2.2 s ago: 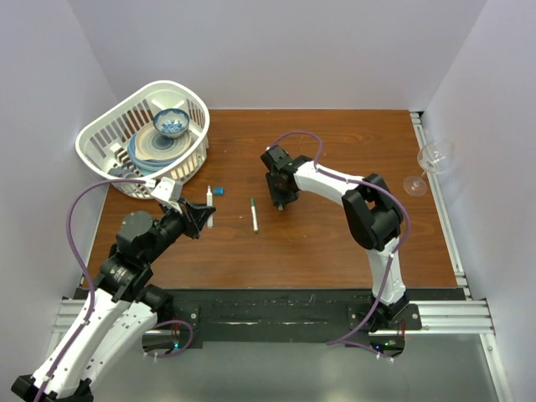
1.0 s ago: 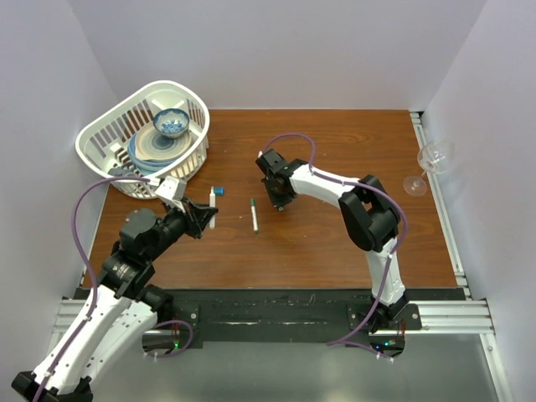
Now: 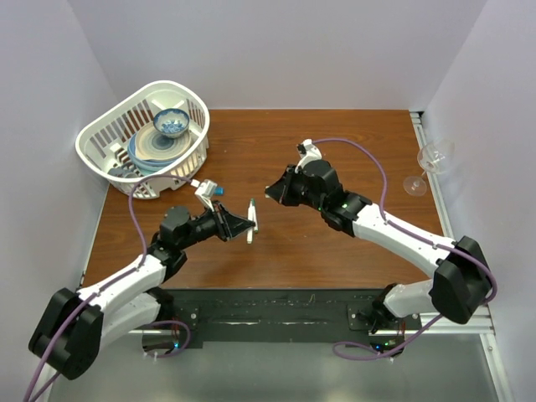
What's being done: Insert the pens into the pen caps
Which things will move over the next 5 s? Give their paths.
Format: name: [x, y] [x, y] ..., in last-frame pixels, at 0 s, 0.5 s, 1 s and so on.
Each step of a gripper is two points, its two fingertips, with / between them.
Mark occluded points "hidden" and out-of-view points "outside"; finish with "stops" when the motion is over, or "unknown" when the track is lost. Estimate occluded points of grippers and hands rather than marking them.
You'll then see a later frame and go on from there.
white pen: [250, 224] [253, 222] [252, 224] [252, 226] [253, 228] [251, 223] [250, 226] [250, 228] [251, 229] [254, 231] [256, 235]
light green pen cap: [267, 192] [258, 191] [254, 196] [253, 203] [254, 208] [251, 202] [250, 205] [251, 207] [252, 209] [256, 211] [259, 215]
robot's left gripper: [253, 222]/[253, 222] [256, 220]/[256, 220] [255, 222]/[255, 222] [255, 224]/[255, 224] [256, 227]/[256, 227] [253, 220]/[254, 221] [253, 226]/[254, 226] [254, 228]/[254, 228] [255, 227]/[255, 228] [259, 231]/[259, 231] [260, 232]/[260, 233]
robot's right gripper: [268, 191]/[268, 191] [258, 191]/[258, 191] [253, 194]/[253, 194] [252, 203]/[252, 203] [253, 209]/[253, 209] [247, 218]/[256, 213] [243, 203]/[257, 195] [244, 201]/[251, 197] [245, 204]/[248, 202] [251, 209]/[252, 209] [253, 213]/[253, 213]

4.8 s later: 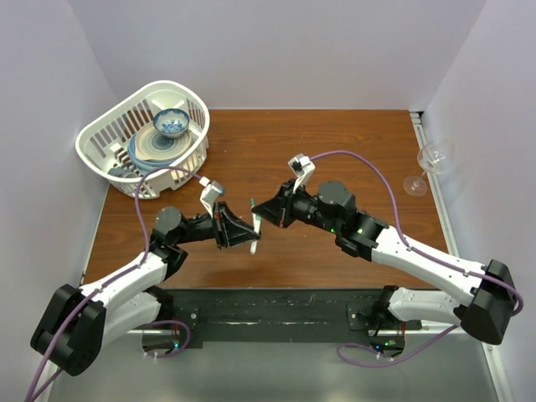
white pen: [255, 234] [256, 237] [254, 237] [249, 235] [247, 235] [245, 223] [251, 199] [271, 212] [271, 217] stops
light green pen cap: [258, 214] [259, 218] [256, 218] [252, 216] [249, 216] [246, 203] [249, 179] [272, 194] [271, 201] stops
robot's left gripper: [259, 232]/[259, 232] [260, 235]/[260, 236] [259, 237]/[259, 237] [252, 234]/[252, 234] [249, 235]/[249, 235] [249, 235]/[249, 236] [253, 197]/[253, 197] [272, 211]/[273, 211] [269, 217]/[271, 217] [260, 214]/[273, 212] [228, 204]/[256, 203]
robot's right gripper: [253, 212]/[253, 211] [254, 218]/[255, 217] [251, 220]/[252, 220] [246, 218]/[247, 218] [241, 220]/[242, 220] [243, 220]/[244, 219] [258, 220]/[280, 212] [288, 224]/[314, 216] [296, 226]/[322, 219] [294, 231]/[321, 222] [332, 201]/[357, 203]

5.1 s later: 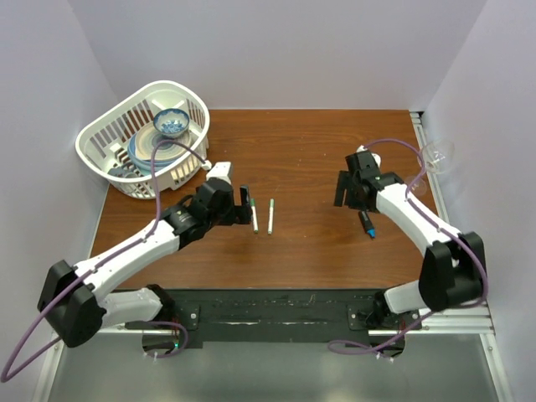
robot's left gripper: [222, 210]/[250, 211] [207, 205]/[236, 208] [203, 205]/[232, 208] stops
robot's right gripper: [341, 204]/[365, 207] [351, 203]/[373, 210] [346, 206]/[369, 211] [341, 210]/[362, 215] [345, 218]/[363, 226] [360, 205]/[367, 221] [359, 208]/[362, 224] [358, 214]/[361, 228] [364, 217]/[367, 232] [368, 218]/[372, 234] [372, 224]/[374, 230]

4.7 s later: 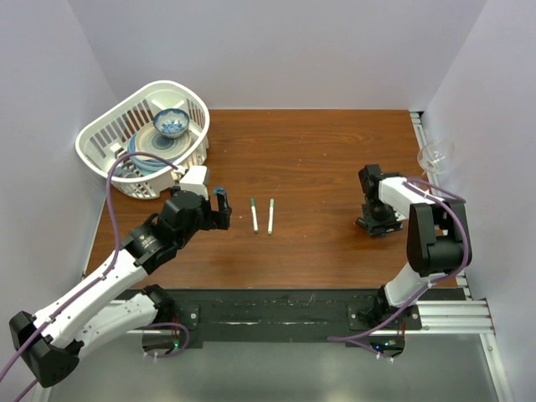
black highlighter with blue tip: [370, 227] [367, 228] [319, 215] [295, 209] [293, 207] [292, 204] [293, 202] [294, 199] [292, 196] [297, 196] [311, 198]
robot's left gripper: [200, 205]/[229, 208] [210, 205]/[235, 209] [247, 213]/[265, 219] [270, 211]/[283, 217] [279, 214]/[289, 217] [288, 216]/[288, 216] [289, 213]/[289, 213] [288, 210]/[288, 210] [288, 208]/[288, 208] [265, 197]/[277, 196] [217, 182]/[234, 182]
robot's right gripper: [371, 221]/[374, 236] [368, 223]/[372, 229] [316, 209]/[322, 212] [293, 202]/[299, 204] [291, 200]/[296, 202] [290, 199]/[296, 201] [285, 198]/[293, 200] [288, 197]/[291, 197] [286, 198]/[287, 198] [290, 199]/[291, 199] [308, 199]/[309, 199]

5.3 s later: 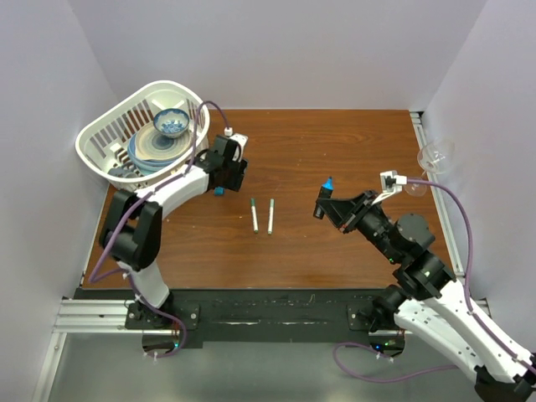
black highlighter with blue tip: [323, 199] [332, 199] [334, 199] [335, 200] [338, 202] [339, 202] [334, 201] [297, 205] [277, 214] [269, 216] [269, 215]
blue highlighter cap: [219, 191] [219, 191] [219, 191] hidden hidden hidden hidden hidden [265, 187] [265, 189] [267, 193]
robot's left gripper: [218, 178]/[236, 184] [217, 182]/[233, 194] [215, 183]/[230, 195] [214, 194]/[227, 203] [215, 191]/[227, 200] [217, 190]/[226, 196] [219, 193]/[224, 196] [247, 183]/[252, 183] [264, 189]/[268, 188] stops
robot's right gripper: [318, 199]/[319, 199] [327, 200]/[328, 200] [329, 199]/[330, 199] [330, 201]/[331, 201] [333, 202]/[335, 202] [334, 201]/[336, 201] [331, 202]/[332, 202] [294, 208]/[295, 207] [269, 223]/[270, 222] [267, 220]/[268, 219] [266, 219]/[267, 219]

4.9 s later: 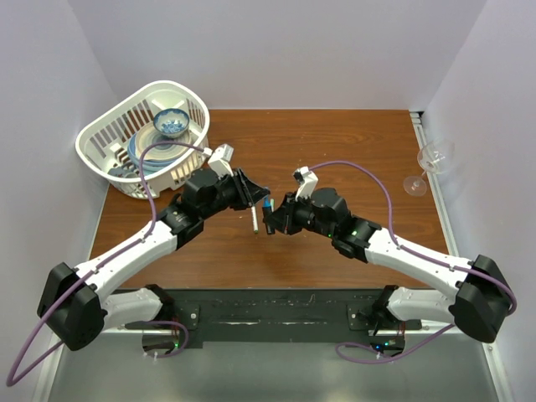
black highlighter with blue tip: [268, 215] [271, 211] [273, 207] [276, 213] [274, 218] [274, 218] [272, 216] [266, 212] [263, 213] [259, 214] [255, 214]
blue highlighter cap: [266, 192] [269, 192] [272, 189] [275, 196] [272, 200] [273, 201] [273, 199] [267, 195] [262, 197] [256, 197] [252, 197]
robot's left gripper: [263, 192]/[267, 191] [265, 194]/[270, 194] [254, 192]/[269, 195] [264, 186]/[274, 197] [271, 189]/[279, 202] [278, 192]/[283, 202] [284, 195]/[284, 197] [274, 192]/[275, 195] [270, 195]/[270, 197] [264, 197]/[264, 199] [260, 193]/[261, 195]
robot's right gripper: [265, 219]/[267, 219] [267, 214]/[268, 213] [274, 207]/[276, 206] [272, 219]/[273, 217] [270, 222]/[271, 221] [270, 223]/[270, 221] [269, 218]/[270, 217] [263, 213]/[263, 211] [260, 214]/[260, 212] [256, 216]/[256, 214] [252, 211]/[252, 209]

